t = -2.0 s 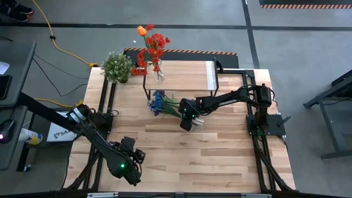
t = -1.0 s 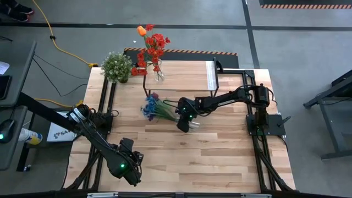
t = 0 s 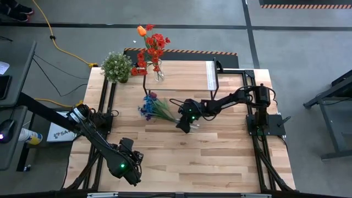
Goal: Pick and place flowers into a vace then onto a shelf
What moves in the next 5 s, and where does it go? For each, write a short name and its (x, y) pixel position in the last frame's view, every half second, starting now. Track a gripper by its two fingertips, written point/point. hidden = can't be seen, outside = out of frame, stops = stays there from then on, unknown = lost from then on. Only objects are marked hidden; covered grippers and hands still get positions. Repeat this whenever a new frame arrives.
robot's left gripper: (119, 147)/(133, 151) (119, 147)/(133, 151) (120, 147)/(133, 151) (127, 138)/(141, 140) (135, 133)/(149, 136) (138, 131)/(151, 134) (143, 135)/(156, 137) (145, 132)/(158, 136) (147, 130)/(160, 135) (144, 124)/(157, 129) (151, 118)/(159, 128)

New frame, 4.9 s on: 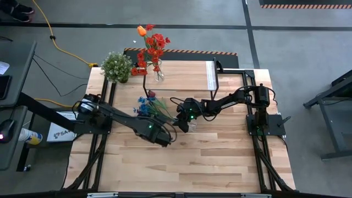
robot's left gripper: (151, 117)/(160, 127) (154, 118)/(162, 129) (155, 119)/(163, 129) (154, 118)/(163, 129) (154, 119)/(163, 130) (154, 119)/(163, 129) (153, 119)/(163, 129) (154, 119)/(163, 129) (156, 118)/(162, 131) (168, 122)/(171, 136) (166, 117)/(168, 131)

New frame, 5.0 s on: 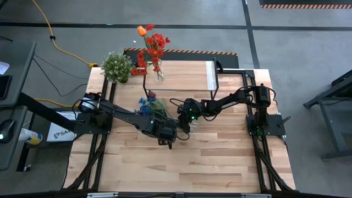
blue and purple flower bouquet: (157, 111) (157, 111) (157, 111) (157, 111) (157, 111) (157, 111) (157, 111) (157, 111) (157, 112) (156, 115) (155, 118)
robot's left gripper: (166, 117)/(168, 131) (167, 112)/(169, 125) (168, 112)/(169, 125) (167, 110)/(170, 122) (168, 110)/(171, 122) (169, 109)/(172, 120) (168, 107)/(171, 119) (169, 109)/(172, 121) (170, 111)/(172, 121) (173, 117)/(173, 118) (174, 117)/(174, 117)

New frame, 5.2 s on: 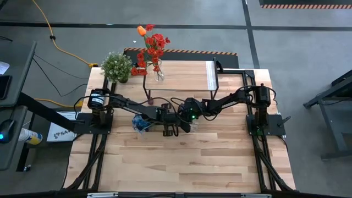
blue and purple flower bouquet: (155, 120) (152, 121) (148, 122) (144, 122) (140, 123) (140, 124) (140, 128) (140, 130) (139, 133) (138, 135) (137, 135)
clear glass vase: (186, 124) (184, 123) (181, 123) (177, 123) (173, 124) (173, 126) (173, 129) (172, 131) (170, 134) (168, 137) (166, 138)
robot's left gripper: (174, 117)/(174, 118) (171, 117)/(171, 118) (169, 118)/(169, 119) (165, 120)/(165, 121) (161, 123)/(162, 123) (161, 126)/(161, 126) (162, 130)/(162, 131) (162, 133)/(163, 134) (162, 137)/(162, 138) (161, 141)/(161, 141) (159, 141)/(160, 141)
robot's right gripper: (174, 127)/(174, 123) (171, 129)/(171, 125) (170, 132)/(169, 128) (167, 134)/(166, 130) (164, 134)/(162, 130) (164, 135)/(162, 130) (165, 137)/(162, 131) (166, 139)/(163, 133) (165, 142)/(162, 136) (163, 145)/(160, 139) (161, 145)/(158, 139)

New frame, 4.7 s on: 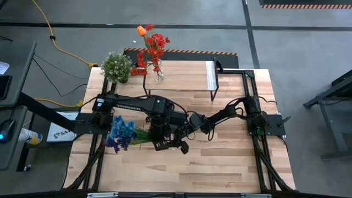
blue and purple flower bouquet: (137, 135) (137, 135) (137, 135) (138, 135) (141, 133) (146, 130) (146, 126) (147, 120) (147, 118) stops
clear glass vase: (167, 137) (166, 138) (166, 139) (164, 140) (163, 142) (162, 145) (162, 144) stops
robot's left gripper: (159, 141)/(160, 141) (159, 141)/(160, 142) (159, 142)/(162, 146) (160, 142)/(163, 148) (159, 142)/(165, 150) (162, 139)/(168, 148) (165, 133)/(170, 144) (167, 128)/(171, 139) (168, 126)/(171, 137) stops

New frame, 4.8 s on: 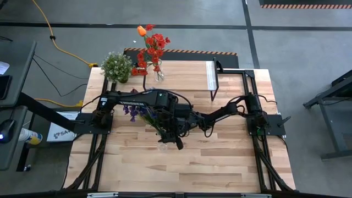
robot's left gripper: (168, 123)/(171, 135) (169, 121)/(171, 134) (169, 120)/(171, 132) (169, 118)/(171, 130) (173, 112)/(175, 125) (176, 110)/(175, 123) (177, 110)/(174, 123) (179, 108)/(174, 121) (192, 96)/(188, 111) (188, 78)/(187, 94) (171, 71)/(174, 88)

